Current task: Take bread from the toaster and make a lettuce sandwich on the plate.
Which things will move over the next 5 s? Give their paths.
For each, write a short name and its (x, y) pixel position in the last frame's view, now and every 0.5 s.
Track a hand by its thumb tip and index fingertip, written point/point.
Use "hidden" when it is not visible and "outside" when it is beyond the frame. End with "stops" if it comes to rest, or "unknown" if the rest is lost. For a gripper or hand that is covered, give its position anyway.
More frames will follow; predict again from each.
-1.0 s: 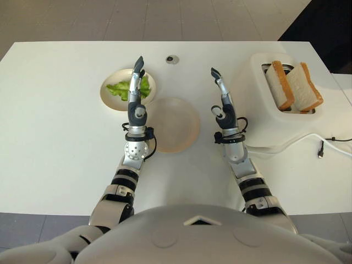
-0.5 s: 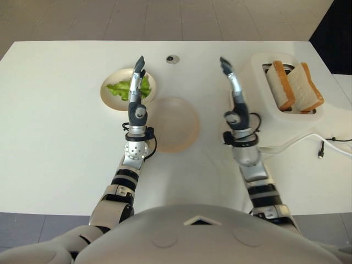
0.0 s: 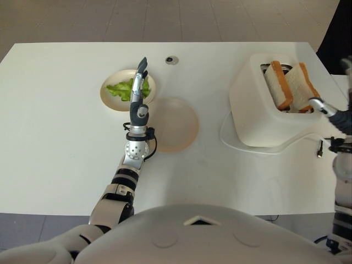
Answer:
white bread slice: (300, 89) (302, 86) (292, 81) (192, 105) (170, 119) (174, 119) (173, 121) (173, 121) (169, 118) (166, 117) (166, 117)
white bread slice: (278, 86) (279, 83) (283, 85) (285, 84) (286, 84) (285, 84) (286, 84) (286, 84) (285, 84) (265, 80) (217, 70)
green lettuce leaf: (129, 90) (129, 90) (129, 89) (129, 88) (130, 88) (130, 88) (137, 92) (171, 105) (177, 113) (174, 109) (173, 109)
cream plate: (128, 90) (128, 90) (128, 90) (128, 89) (129, 88) (128, 89) (126, 90) (126, 91) (123, 90) stops
left robot hand: (144, 109)/(145, 57) (144, 109)/(145, 58) (140, 111)/(138, 59) (139, 112)/(123, 62) (137, 99)/(117, 73) (127, 98)/(112, 79) (120, 97)/(118, 86) (155, 110)/(156, 96) (165, 125)/(165, 109) (162, 120)/(151, 89) (142, 111)/(119, 65)
right robot hand: (310, 100)/(344, 62) (304, 92)/(318, 85) (304, 83)/(314, 77) (206, 97)/(206, 84) (181, 112)/(187, 98) (191, 117)/(193, 78) (197, 111)/(203, 65) (229, 102)/(246, 52) (304, 93)/(340, 59) (270, 92)/(289, 70) (234, 60)/(247, 64)

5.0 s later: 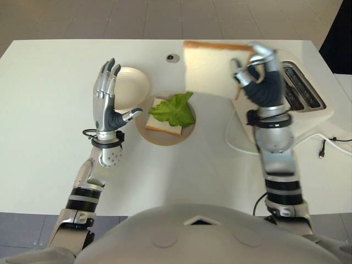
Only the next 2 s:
white bread slice: (217, 70) (168, 112) (173, 103) (174, 106) (174, 108)
pinkish beige plate: (166, 119) (164, 119) (168, 111) (170, 113) (171, 114)
left robot hand: (142, 111)/(119, 65) (156, 116)/(153, 101) (168, 122)/(171, 112) (167, 112)/(169, 106) (160, 132)/(164, 126)
right robot hand: (234, 60)/(247, 64) (181, 101)/(190, 100) (183, 101)/(192, 100) (193, 103)/(195, 95) (183, 134)/(181, 124)

